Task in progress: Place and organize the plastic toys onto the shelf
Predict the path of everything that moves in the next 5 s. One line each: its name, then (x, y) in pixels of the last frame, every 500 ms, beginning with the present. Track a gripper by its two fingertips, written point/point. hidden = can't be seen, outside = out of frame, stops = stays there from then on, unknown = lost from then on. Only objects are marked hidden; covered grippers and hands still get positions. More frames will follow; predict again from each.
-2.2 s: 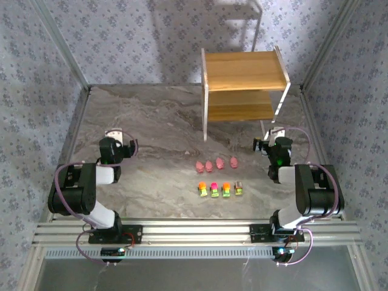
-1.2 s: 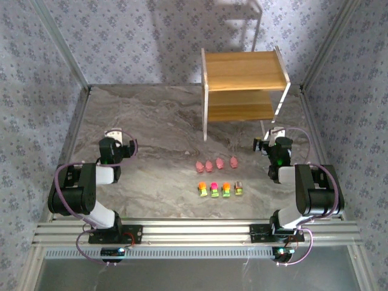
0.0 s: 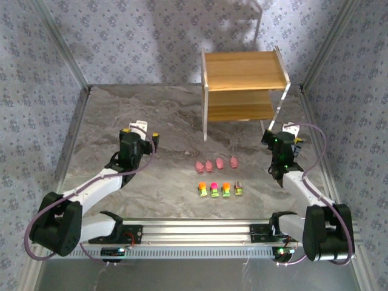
robot's left gripper: (130, 130)/(153, 134) (155, 131)/(176, 133) (167, 147)/(187, 152) stops
robot's right gripper: (272, 131)/(293, 139) (267, 143)/(289, 154) (239, 165)/(264, 166) (233, 179)/(256, 178) (237, 190)/(254, 190) (236, 191)/(249, 191) (235, 191)/(245, 191) stops

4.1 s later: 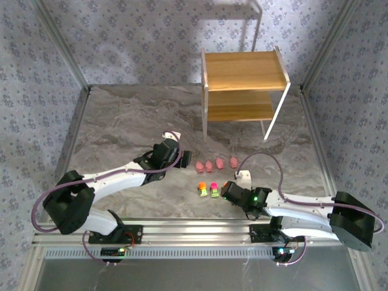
robot's left gripper: (166, 148)/(187, 152) (166, 148)/(187, 152) (166, 148)/(186, 153) (166, 148)/(187, 153) (166, 148)/(187, 153) (166, 148)/(187, 153) (166, 148)/(187, 153) (167, 149)/(187, 153) (175, 149)/(193, 155) (186, 152)/(202, 161) (191, 155)/(205, 164)
robot's right gripper: (234, 191)/(243, 191) (235, 191)/(243, 191) (235, 190)/(244, 190) (234, 190)/(244, 190) (234, 189)/(244, 189) (234, 188)/(243, 188) (235, 187)/(242, 187) (237, 183)/(243, 183) (237, 168)/(243, 168) (244, 149)/(249, 149) (253, 136)/(259, 137)

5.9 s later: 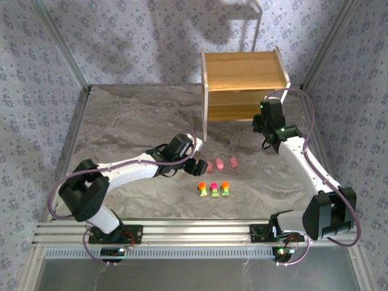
robot's right gripper: (260, 120)/(266, 121) (259, 120)/(264, 121) (258, 121)/(263, 121) (258, 118)/(263, 119) (258, 117)/(263, 118) (258, 116)/(263, 116) (258, 114)/(263, 115) stops

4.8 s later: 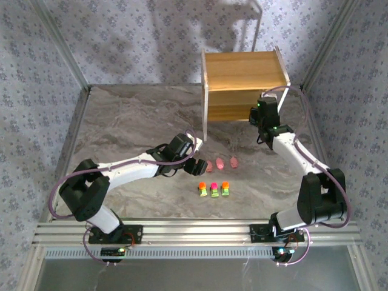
robot's right gripper: (255, 111)/(265, 113) (255, 120)/(265, 121) (249, 137)/(260, 137) (233, 166)/(244, 165) (224, 183)/(234, 182) (224, 190)/(233, 189) (222, 191)/(230, 191) (223, 190)/(230, 190) (220, 190)/(229, 190) stops

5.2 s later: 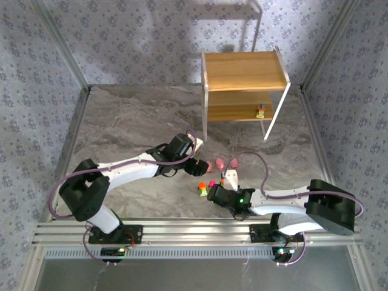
green and orange toy truck: (224, 186) hidden hidden (224, 185) (224, 185) (226, 184) (230, 177) (235, 170) hidden hidden hidden
robot's left gripper: (192, 159)/(205, 166) (192, 159)/(205, 166) (192, 158)/(205, 166) (191, 158)/(205, 166) (191, 158)/(205, 166) (191, 158)/(205, 166) (192, 158)/(206, 166) (194, 158)/(208, 167) (188, 163)/(202, 173) (185, 171)/(199, 181) (189, 173)/(202, 184)
robot's right gripper: (219, 189)/(230, 188) (221, 186)/(231, 186) (220, 185)/(229, 185) (220, 187)/(229, 186) (221, 187)/(229, 186) (223, 186)/(229, 186) (227, 181)/(233, 181) (236, 165)/(243, 166) (242, 145)/(249, 146) (243, 133)/(250, 133) (242, 118)/(249, 119)

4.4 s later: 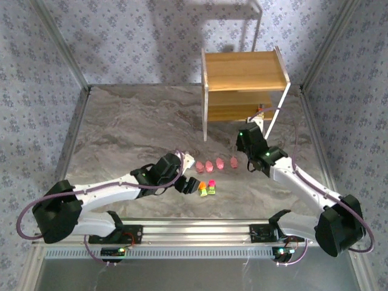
robot's right gripper: (243, 136)/(250, 137) (243, 120)/(249, 121) (245, 116)/(251, 116) (245, 114)/(251, 114) (246, 113)/(252, 114) stops

